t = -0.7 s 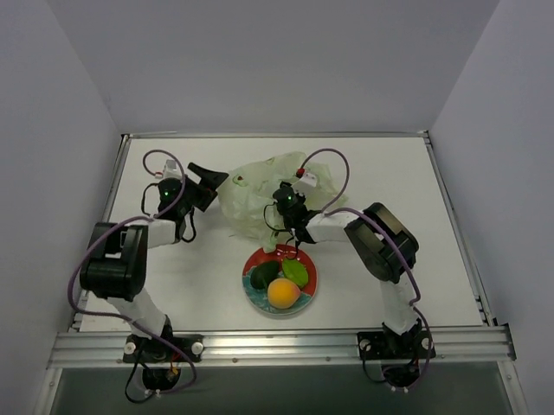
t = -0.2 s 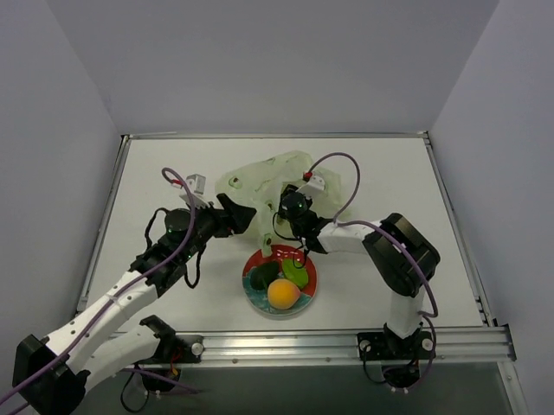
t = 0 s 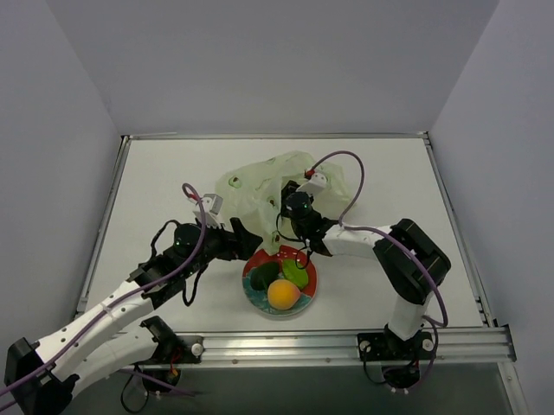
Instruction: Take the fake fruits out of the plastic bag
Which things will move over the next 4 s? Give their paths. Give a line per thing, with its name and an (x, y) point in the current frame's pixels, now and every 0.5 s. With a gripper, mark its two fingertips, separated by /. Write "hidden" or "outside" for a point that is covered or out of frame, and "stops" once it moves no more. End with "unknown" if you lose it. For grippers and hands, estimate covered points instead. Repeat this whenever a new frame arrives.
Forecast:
yellow fake starfruit: hidden hidden (293, 225) (306, 255) (307, 268) (307, 278) (301, 279) stops
light green fake starfruit: (295, 272) (295, 272) (295, 272) (295, 272) (291, 269) (287, 267) (283, 264) stops
robot's left gripper: (239, 235)/(260, 237) (262, 247)/(272, 249) (266, 223)/(268, 223) (262, 220)/(264, 220) (263, 221)/(264, 221) (263, 221)/(265, 221) (261, 223)/(264, 223) (246, 225)/(269, 227) (191, 210)/(221, 213)
robot's right gripper: (276, 194)/(282, 197) (277, 201)/(284, 203) (288, 203)/(295, 204) (307, 268)/(314, 267) (310, 280)/(317, 279) (306, 280)/(312, 280) (295, 280)/(312, 281) (303, 262)/(328, 263) (350, 237)/(374, 241)

